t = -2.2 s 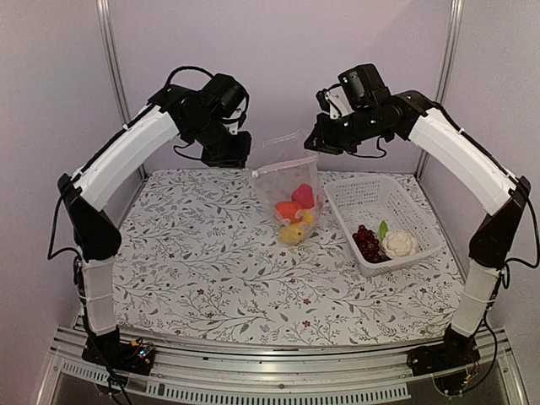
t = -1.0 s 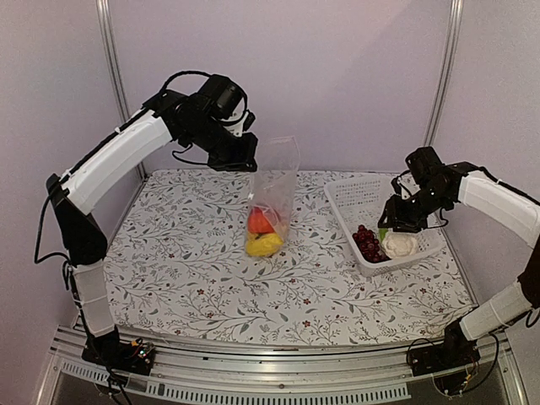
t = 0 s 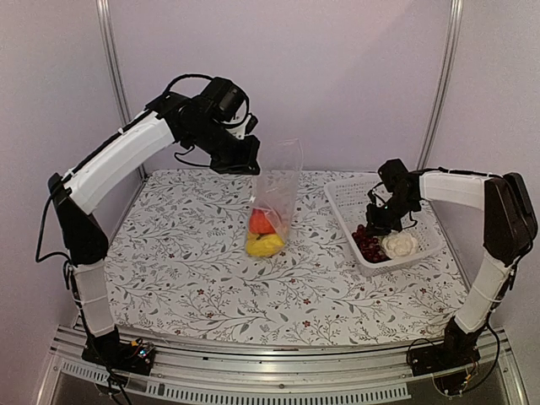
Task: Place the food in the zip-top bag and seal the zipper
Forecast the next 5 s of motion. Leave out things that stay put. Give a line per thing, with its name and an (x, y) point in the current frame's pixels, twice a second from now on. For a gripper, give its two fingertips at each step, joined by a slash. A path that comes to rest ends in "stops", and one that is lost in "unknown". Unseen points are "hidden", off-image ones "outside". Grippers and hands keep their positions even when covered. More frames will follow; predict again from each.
dark red grape bunch: (369, 246) (361, 196) (340, 147) (314, 130) (300, 134) (294, 150) (292, 195) (290, 214) (287, 216) (283, 217) (280, 221)
small yellow lemon: (278, 230) (265, 233) (258, 234) (258, 234) (258, 234) (257, 232) (253, 227) (251, 224) (253, 226) (255, 227) (255, 231)
robot's right gripper: (366, 233)/(367, 234) (373, 169)/(374, 169) (347, 115)/(347, 115) (309, 110)/(309, 110) (301, 99)/(301, 99) (294, 128)/(294, 128) (288, 141)/(298, 145) (307, 154)/(322, 158) (315, 180)/(317, 181) (309, 148)/(309, 148) (307, 167)/(319, 171)

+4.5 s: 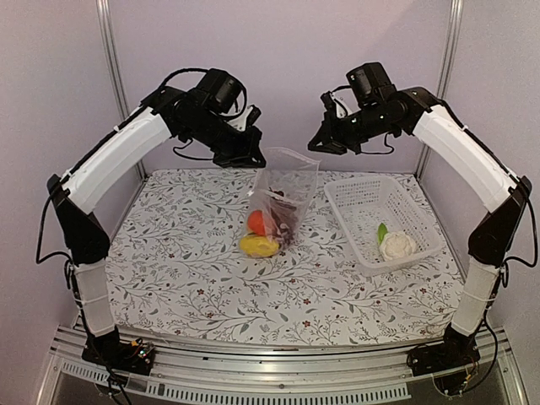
clear zip-top bag: (283, 200) (279, 205) (276, 210) (277, 206) (281, 211) stops
dark red grape bunch: (283, 217) (280, 221) (278, 224) (282, 223) (295, 228) stops
white cauliflower with green leaf: (397, 244) (397, 244) (397, 244) (397, 244) (397, 244) (397, 244) (397, 244) (397, 244) (397, 244) (390, 235) (385, 229)
white plastic basket: (382, 223) (382, 223) (382, 223) (382, 223) (382, 223) (382, 223) (382, 223) (382, 223) (382, 223) (378, 218) (375, 213)
red apple: (268, 217) (266, 222) (264, 226) (269, 225) (281, 228) stops
small orange pumpkin: (261, 223) (258, 228) (256, 233) (261, 232) (276, 236) stops
oblong yellow fruit: (258, 246) (257, 250) (256, 254) (265, 255) (281, 258) stops
small yellow lemon: (256, 227) (255, 232) (254, 235) (259, 237) (272, 241) stops
robot's left gripper: (265, 166)/(265, 166) (260, 172)/(260, 172) (259, 188)/(264, 188) (260, 181)/(260, 181) (256, 182)/(263, 181) (257, 179)/(266, 179) (263, 177)/(263, 177) stops
robot's right gripper: (309, 148)/(309, 148) (308, 171)/(321, 175) (306, 183)/(319, 187) (304, 177)/(304, 177) (302, 175)/(302, 175) (303, 171)/(304, 172) (303, 167)/(314, 171) (373, 205)/(384, 207) (393, 245)/(408, 247) (390, 241)/(403, 243) (358, 198)/(371, 200)

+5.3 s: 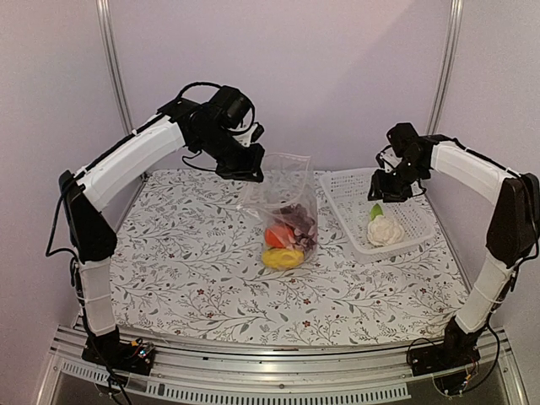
white cauliflower with green leaf: (385, 229) (385, 229) (383, 229) (376, 228) (370, 225) (365, 211) (344, 176) (323, 141) (305, 164) (302, 183) (302, 187)
robot's left gripper: (261, 180)/(261, 180) (261, 180)/(261, 180) (258, 180)/(258, 180) (258, 181)/(258, 181) (258, 181)/(258, 181) (258, 181)/(258, 181) (263, 179)/(263, 179) (275, 175)/(275, 175) (277, 176)/(277, 176) (281, 177)/(281, 177) (283, 179)/(283, 179)
robot's right gripper: (370, 198)/(384, 200) (396, 207)/(407, 209) (393, 224)/(406, 226) (379, 224)/(405, 229) (368, 219)/(386, 228) (370, 205)/(382, 211) (362, 137)/(374, 143) (335, 130)/(344, 137) (310, 154)/(321, 161) (307, 181)/(320, 185) (301, 177)/(320, 187)

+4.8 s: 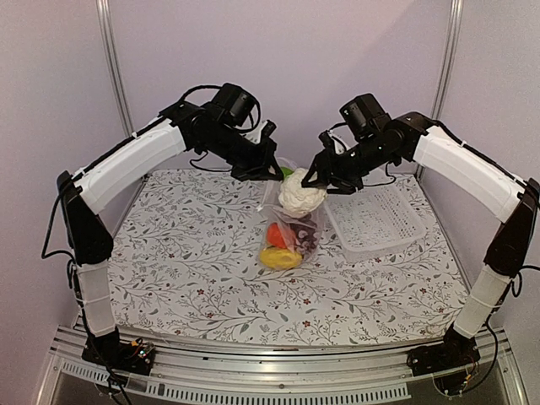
clear zip-top bag: (291, 215) (291, 216) (290, 219) (287, 219) (287, 225) (288, 226) (288, 226) (287, 226) (286, 225) (286, 212) (283, 210)
dark red grape bunch: (300, 231) (301, 232) (300, 234) (296, 236) (299, 239) (300, 239) (300, 239) (300, 239) (299, 238) (295, 236) (289, 237)
white cauliflower with green leaf: (301, 192) (302, 185) (298, 193) (294, 196) (288, 207) (285, 212) (285, 212) (284, 211) (284, 210) (293, 210) (293, 215)
small orange pumpkin: (280, 235) (280, 237) (279, 239) (274, 238) (276, 240) (279, 242) (279, 242) (279, 242) (277, 241) (274, 236) (268, 236)
oblong yellow fruit: (280, 258) (281, 259) (280, 260) (276, 262) (277, 262) (278, 263) (278, 263) (278, 263) (277, 262) (274, 259) (267, 259)
small yellow lemon: (273, 241) (273, 241) (271, 242) (268, 243) (267, 244) (267, 244) (267, 244) (267, 244) (266, 244) (265, 241) (261, 241)
robot's left gripper: (283, 178)/(283, 178) (279, 181)/(282, 180) (272, 190)/(273, 190) (273, 183)/(273, 183) (275, 194)/(275, 194) (268, 198)/(268, 198) (268, 197)/(268, 197) (268, 197)/(268, 197) (269, 194)/(269, 194) (271, 180)/(271, 180) (272, 167)/(272, 167)
robot's right gripper: (304, 185)/(319, 191) (300, 168)/(320, 179) (305, 178)/(316, 184) (300, 181)/(308, 186) (287, 178)/(308, 190) (311, 200)/(326, 205) (305, 211)/(315, 213) (300, 216)/(307, 218) (300, 218)/(301, 218) (306, 188)/(306, 188) (306, 178)/(307, 179)

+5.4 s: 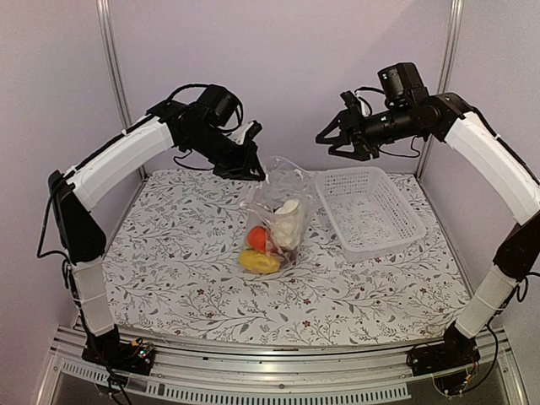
clear zip-top bag: (278, 214) (299, 240) (317, 263) (321, 269) (326, 274) (326, 274) (322, 273) (321, 273) (322, 273) (322, 264) (318, 258)
dark red grape bunch: (283, 241) (297, 244) (310, 247) (318, 250) (327, 254) (327, 254) (327, 254) (326, 254) (326, 255) (321, 253) (315, 251)
white cauliflower with green leaf: (289, 223) (312, 249) (334, 272) (341, 278) (348, 283) (348, 283) (347, 284) (346, 284) (348, 282) (346, 275) (339, 271)
red apple: (272, 230) (284, 231) (295, 231) (300, 234) (305, 236) (305, 236) (305, 235) stops
small orange pumpkin: (261, 239) (276, 249) (291, 259) (302, 265) (313, 272) (313, 272) (312, 270) (313, 271) (316, 271) (311, 269) (305, 264)
oblong yellow fruit: (259, 262) (263, 261) (268, 261) (276, 267) (283, 273) (283, 272) (279, 269) (279, 268) (279, 269) (281, 268) (276, 261)
small yellow lemon: (256, 241) (266, 240) (276, 240) (284, 246) (292, 252) (294, 252) (292, 251) (292, 252) (291, 252) (290, 249) (289, 245)
robot's left gripper: (262, 179)/(264, 179) (241, 182)/(260, 186) (244, 227)/(260, 241) (264, 230)/(277, 245) (286, 245)/(295, 265) (318, 285)/(318, 309) (332, 305)/(327, 330) (342, 316)/(340, 328) (340, 306)/(340, 306) (329, 259)/(329, 259) (316, 232)/(316, 232)
robot's right gripper: (316, 142)/(328, 152) (309, 166)/(326, 173) (311, 165)/(328, 170) (351, 217)/(366, 219) (381, 291)/(396, 299) (358, 296)/(371, 308) (344, 288)/(355, 299) (344, 291)/(354, 301) (342, 269)/(352, 280) (349, 253)/(360, 259) (341, 251)/(352, 251)

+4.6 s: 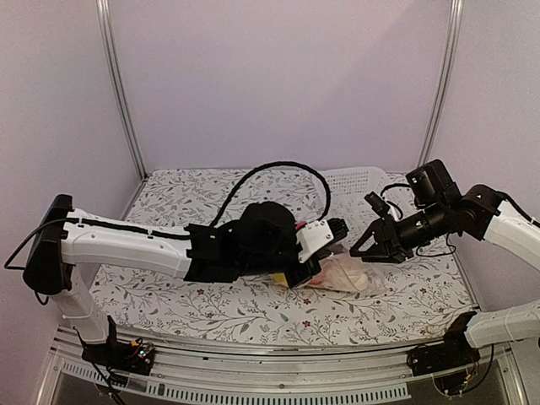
clear zip-top bag: (321, 262) (318, 258) (316, 253) (314, 274) (314, 276) (314, 276) (314, 276) (314, 269) (316, 254) (318, 238) (317, 231)
dark red grape bunch: (321, 252) (314, 251) (313, 251) (312, 256) (311, 256) (311, 256) (311, 256) (309, 257) (305, 259) (301, 260) (300, 264)
white cauliflower with green leaf: (345, 273) (338, 270) (337, 267) (333, 284) (332, 286) (332, 286) (332, 286) (331, 280) (332, 266) (332, 253) (332, 243)
small orange pumpkin: (310, 269) (304, 263) (303, 256) (301, 277) (300, 279) (300, 279) (300, 279) (299, 273) (299, 257) (298, 240) (294, 239)
oblong yellow fruit: (281, 267) (275, 260) (274, 253) (271, 262) (271, 263) (271, 263) (271, 263) (271, 261) (272, 255) (272, 249) (269, 249)
small yellow lemon: (289, 249) (289, 244) (288, 240) (282, 244) (282, 245) (282, 245) (282, 245) (281, 244) stops
robot's left gripper: (328, 253)/(328, 253) (315, 230)/(315, 230) (316, 206)/(316, 206) (308, 202)/(309, 204) (290, 282)/(291, 304) (297, 299)/(293, 321) (305, 316)/(299, 336) (314, 293)/(314, 296) (314, 240)/(315, 242) (311, 207)/(312, 208) (299, 205)/(305, 212)
robot's right gripper: (351, 254)/(362, 258) (339, 250)/(350, 250) (327, 251)/(338, 248) (325, 240)/(326, 239) (344, 268)/(351, 264) (345, 271)/(352, 268) (348, 272)/(356, 269) (349, 268)/(357, 264) (347, 235)/(354, 231) (318, 241)/(327, 232) (317, 221)/(317, 221)

